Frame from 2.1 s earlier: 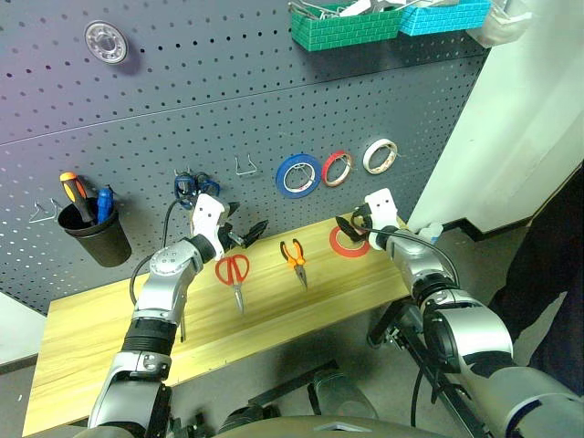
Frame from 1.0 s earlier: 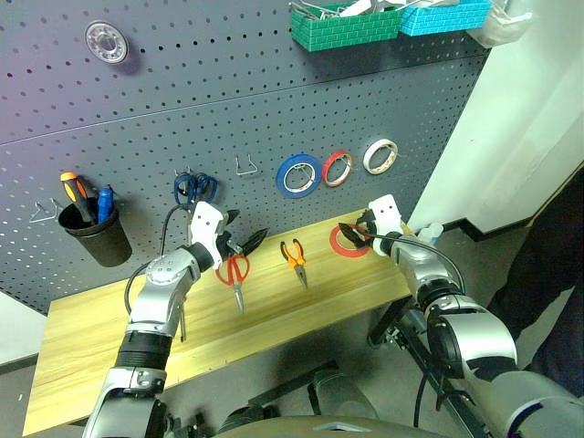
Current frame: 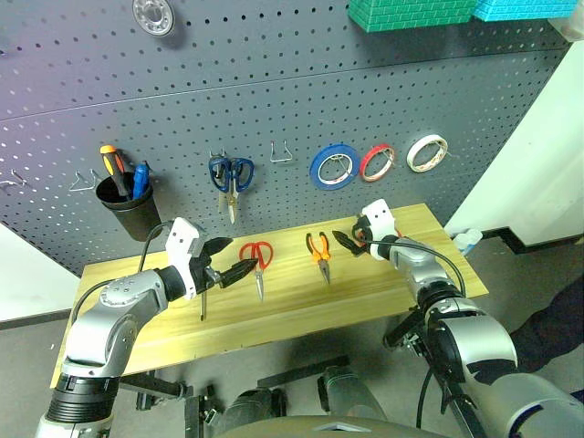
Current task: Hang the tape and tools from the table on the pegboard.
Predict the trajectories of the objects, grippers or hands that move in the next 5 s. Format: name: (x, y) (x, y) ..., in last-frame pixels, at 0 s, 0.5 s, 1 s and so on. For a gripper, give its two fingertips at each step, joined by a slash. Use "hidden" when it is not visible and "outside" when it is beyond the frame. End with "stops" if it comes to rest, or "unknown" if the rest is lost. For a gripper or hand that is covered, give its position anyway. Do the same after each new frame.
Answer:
large red tape roll: (380, 242) (390, 244) (401, 245) (416, 251) (420, 251) (422, 250) (425, 249) (432, 250) stops
orange and black pliers: (320, 256) (326, 255) (338, 256) (348, 257) (350, 256) (351, 255) (353, 254) (359, 253) stops
red-handled scissors: (257, 266) (262, 265) (273, 261) (282, 258) (283, 256) (284, 254) (286, 252) (291, 249) stops
left gripper: (234, 239)/(258, 260) (232, 232)/(258, 251) (232, 235)/(259, 255) (229, 239)/(258, 257) (234, 237)/(262, 258) (238, 234)/(265, 257) (239, 232)/(266, 254) (240, 232)/(267, 255) (241, 238)/(266, 263) (244, 241)/(264, 275) (243, 240)/(262, 278)
right gripper: (332, 231)/(358, 219) (342, 222)/(370, 212) (334, 222)/(361, 212) (349, 224)/(374, 214) (362, 232)/(384, 218) (366, 238)/(387, 221) (368, 237)/(389, 221) (370, 233)/(391, 219) (384, 236)/(404, 220) (392, 250)/(413, 234) (395, 252)/(415, 235)

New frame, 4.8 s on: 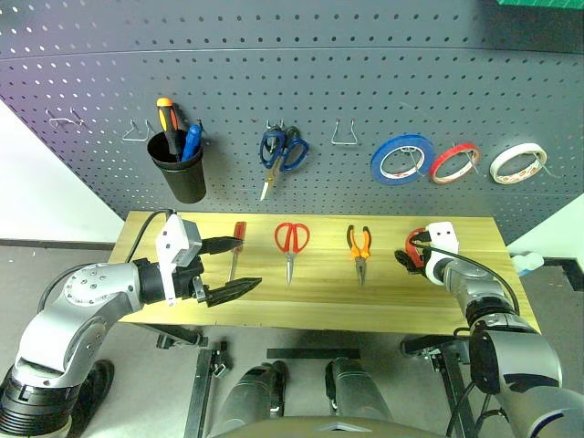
large red tape roll: (430, 250) (431, 249) (431, 251) (436, 245) (442, 238) (467, 227) (490, 209) (490, 186) (473, 177) (456, 167) (444, 160)
orange and black pliers: (360, 253) (360, 251) (360, 250) (360, 250) (360, 250) (359, 250) (353, 248) stops
left gripper: (244, 241)/(262, 278) (243, 239)/(261, 277) (243, 237)/(261, 276) (241, 233)/(259, 273) (239, 229)/(257, 269) (241, 223)/(259, 264) stops
right gripper: (395, 251)/(415, 235) (394, 253)/(415, 235) (408, 256)/(417, 245) (414, 245)/(423, 239) (421, 233)/(429, 233) (445, 222)/(453, 224) (465, 203)/(473, 205) (465, 181)/(473, 183) (448, 175)/(456, 176) (430, 169)/(440, 169) (408, 181)/(430, 179)

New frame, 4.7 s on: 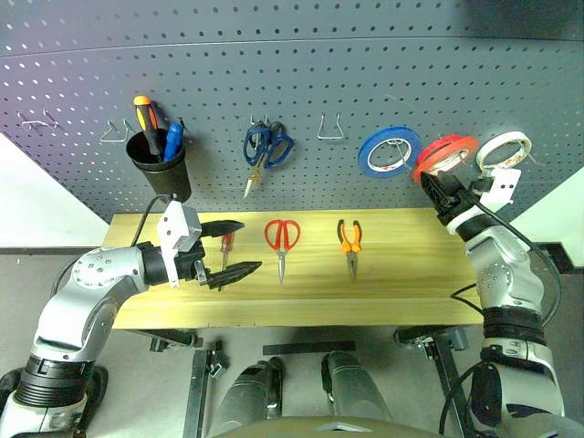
large red tape roll: (445, 161) (443, 160) (443, 160) (447, 161) (452, 162) (454, 162) (455, 162) (456, 162) (456, 162) (458, 163) (464, 163)
orange and black pliers: (349, 247) (349, 247) (349, 247) (351, 248) (353, 248) (353, 248) (354, 248) (354, 248) (354, 248) (352, 243) (346, 230)
left gripper: (245, 224)/(262, 262) (246, 223)/(263, 261) (245, 222)/(264, 261) (241, 225)/(261, 263) (236, 228)/(257, 265) (234, 226)/(256, 265) (230, 228)/(252, 265) (228, 229)/(250, 268) (226, 231)/(248, 268) (225, 231)/(248, 268) (225, 224)/(247, 262)
right gripper: (421, 172)/(442, 172) (399, 187)/(422, 184) (379, 202)/(403, 197) (360, 219)/(381, 213) (341, 236)/(360, 229) (340, 244)/(359, 237) (339, 244)/(360, 239) (342, 249)/(360, 245) (346, 251)/(357, 248) (345, 247)/(355, 244) (336, 233)/(349, 229)

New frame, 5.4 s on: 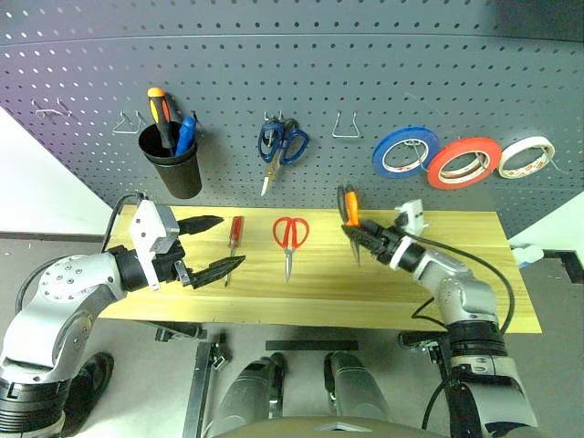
large red tape roll: (464, 163) (463, 163) (447, 167) (432, 166) (426, 165) stops
orange and black pliers: (351, 222) (358, 199) (358, 135) (350, 102) (333, 90) (316, 87) (318, 90) (328, 84) (323, 99) (316, 130) (318, 130)
red-handled scissors: (290, 244) (290, 245) (283, 251) (276, 253) stops
left gripper: (224, 219)/(245, 256) (218, 214)/(241, 251) (216, 200)/(240, 237) (216, 200)/(241, 236) (216, 203)/(241, 238) (216, 203)/(242, 239) (217, 207)/(243, 243) stops
right gripper: (341, 225)/(356, 220) (349, 204)/(363, 197) (345, 145)/(363, 139) (335, 110)/(356, 106) (318, 96)/(342, 93) (300, 91)/(325, 89) (300, 93)/(327, 90) (311, 91)/(336, 89) (308, 104)/(332, 103) (297, 129)/(325, 127) (301, 121)/(339, 108)

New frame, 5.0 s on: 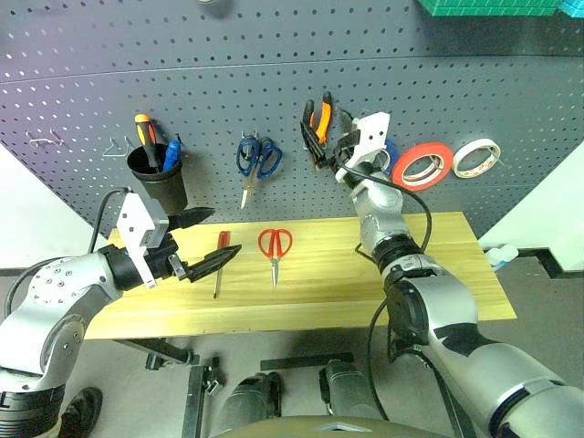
large red tape roll: (422, 167) (427, 168) (437, 171) (443, 172) (445, 168) (453, 162) (455, 156) (453, 152) stops
orange and black pliers: (318, 130) (319, 130) (328, 130) (336, 130) (336, 125) (341, 116) (341, 109) (337, 106) stops
red-handled scissors: (275, 253) (277, 253) (282, 253) (286, 253) (284, 249) (284, 244) (283, 241) (281, 240) (281, 239) (280, 238) (279, 232)
left gripper: (215, 211)/(242, 245) (212, 210)/(238, 245) (207, 212)/(233, 245) (215, 239)/(251, 248) (239, 240)/(276, 243) (251, 250)/(284, 252) (267, 251)/(293, 252) (267, 253)/(291, 254) (276, 255)/(282, 255) (276, 254)/(281, 254) (271, 247)/(277, 248)
right gripper: (301, 121)/(339, 108) (319, 106)/(354, 91) (340, 153)/(361, 126) (357, 246)/(358, 209) (366, 258)/(360, 215) (354, 251)/(357, 211) (352, 249)/(357, 210) (350, 248)/(357, 210) (354, 244)/(361, 205) (353, 243)/(361, 205) (355, 237)/(362, 200)

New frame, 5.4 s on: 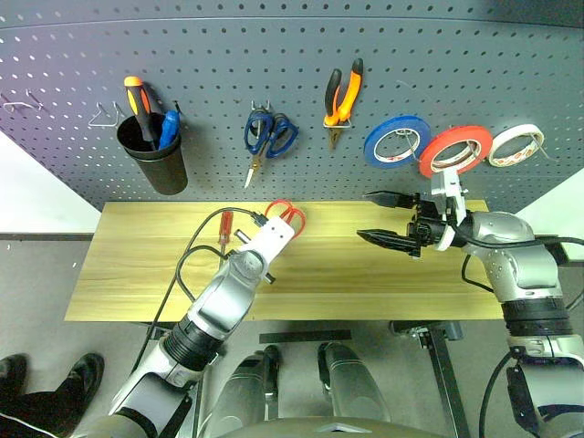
large red tape roll: (456, 151) (453, 152) (452, 151) (449, 151) (448, 151) (445, 149) (440, 147) stops
orange and black pliers: (340, 105) (338, 105) (336, 105) (334, 105) (335, 105) (331, 105) (325, 104) stops
red-handled scissors: (278, 227) (282, 213) (286, 199) (264, 177) (257, 161) (258, 152) (254, 153) stops
left gripper: (267, 242)/(273, 244) (268, 224)/(273, 227) (270, 207)/(275, 211) (246, 188)/(251, 191) (239, 174)/(245, 177) (246, 171)/(263, 177) (227, 183)/(275, 198) (219, 220)/(265, 235) (181, 224)/(225, 228) (176, 224)/(218, 223) (187, 222)/(227, 221)
right gripper: (357, 232)/(363, 195) (376, 232)/(382, 194) (394, 234)/(398, 193) (396, 239)/(399, 200) (395, 238)/(398, 199) (393, 235)/(399, 195) (407, 224)/(405, 183) (409, 234)/(402, 188) (392, 253)/(385, 206) (386, 263)/(379, 216) (386, 266)/(379, 218)

